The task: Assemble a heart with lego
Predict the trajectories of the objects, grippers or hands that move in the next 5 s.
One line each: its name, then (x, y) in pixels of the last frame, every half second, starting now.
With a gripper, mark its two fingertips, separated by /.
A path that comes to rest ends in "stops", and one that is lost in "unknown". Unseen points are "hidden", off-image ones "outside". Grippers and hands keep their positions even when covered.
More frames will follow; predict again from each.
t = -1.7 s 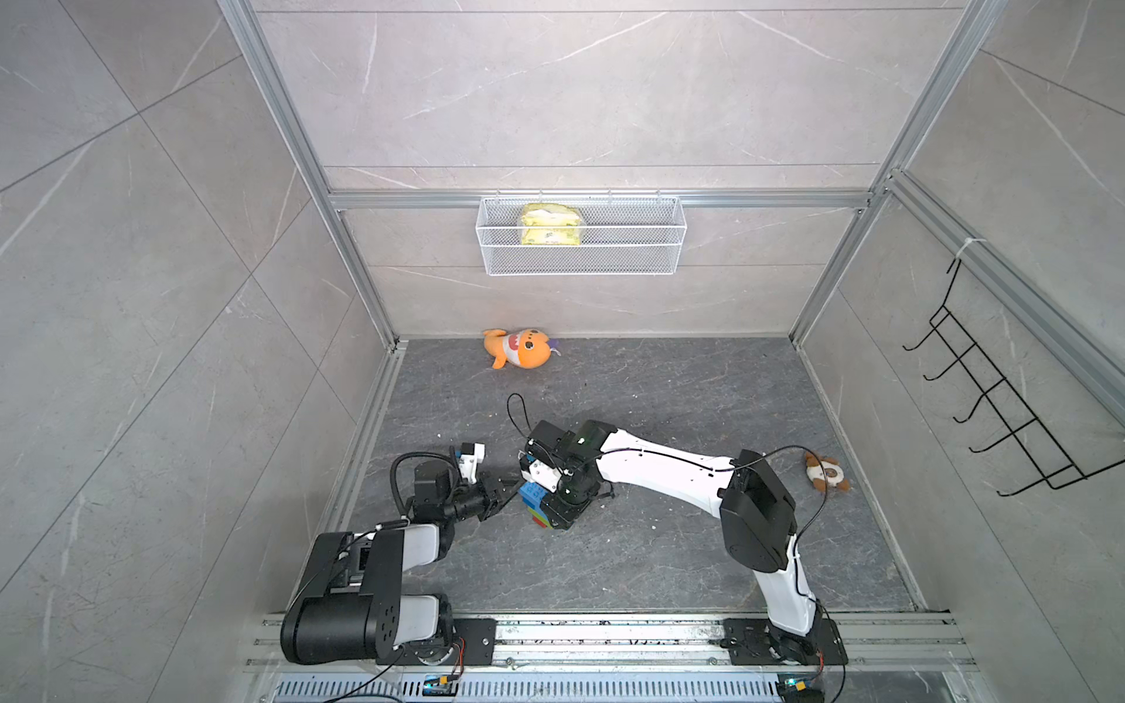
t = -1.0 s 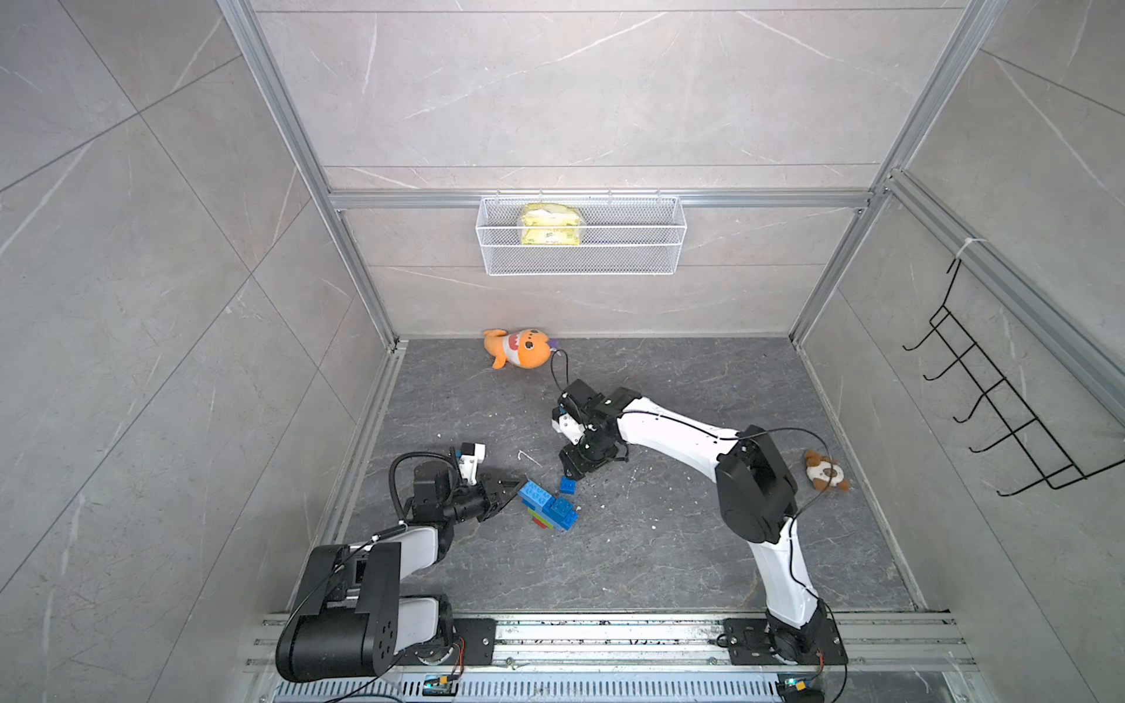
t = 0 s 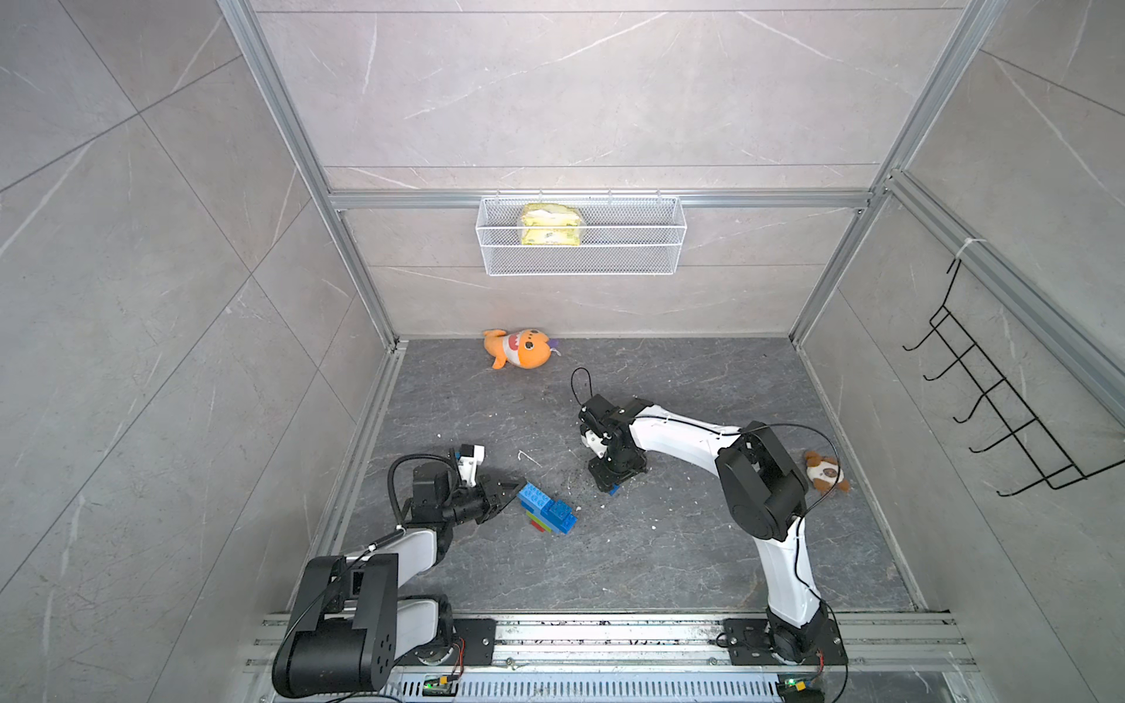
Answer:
small blue lego brick: (612, 489) (612, 489) (613, 489) (600, 485) (545, 474) (532, 488) (530, 491) (528, 495) stops
robot's right gripper: (601, 489)/(618, 478) (600, 485)/(615, 476) (605, 486)/(618, 478) (601, 481)/(612, 475) (535, 474)/(543, 465) (529, 484)/(537, 475) (529, 490)/(537, 481) (526, 491)/(534, 482) (522, 494)/(531, 486) stops

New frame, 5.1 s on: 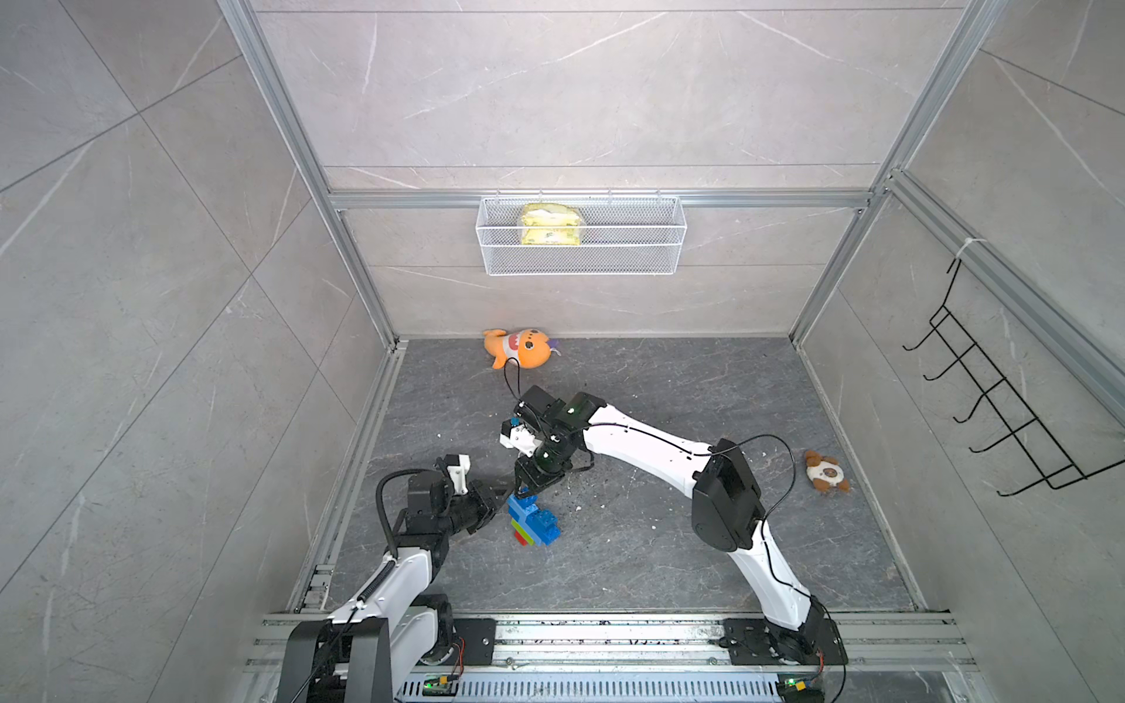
multicolored lego assembly: (533, 522) (529, 518) (529, 518) (529, 504) (527, 496) (525, 498) (523, 499) (511, 472) (506, 461) stops
small blue lego brick: (522, 501) (520, 497) (520, 497) (520, 482) (520, 473) (522, 475) (524, 475) (494, 466) (486, 466) stops
robot's left gripper: (512, 492)/(516, 487) (508, 489)/(512, 484) (508, 488)/(512, 482) (510, 475)/(514, 470) (506, 476)/(510, 469) (505, 470)/(513, 459) (495, 461)/(505, 447) (478, 482)/(490, 469) (472, 491)/(485, 477) (419, 464)/(450, 441) (409, 468)/(446, 454)
robot's right gripper: (520, 497)/(530, 491) (516, 494)/(526, 489) (514, 494)/(524, 489) (523, 498)/(539, 490) (594, 439)/(613, 435) (594, 497)/(610, 493) (541, 538)/(552, 532) (534, 476)/(542, 474) (529, 441)/(538, 439) (648, 411)/(678, 400) (711, 450)/(754, 447)

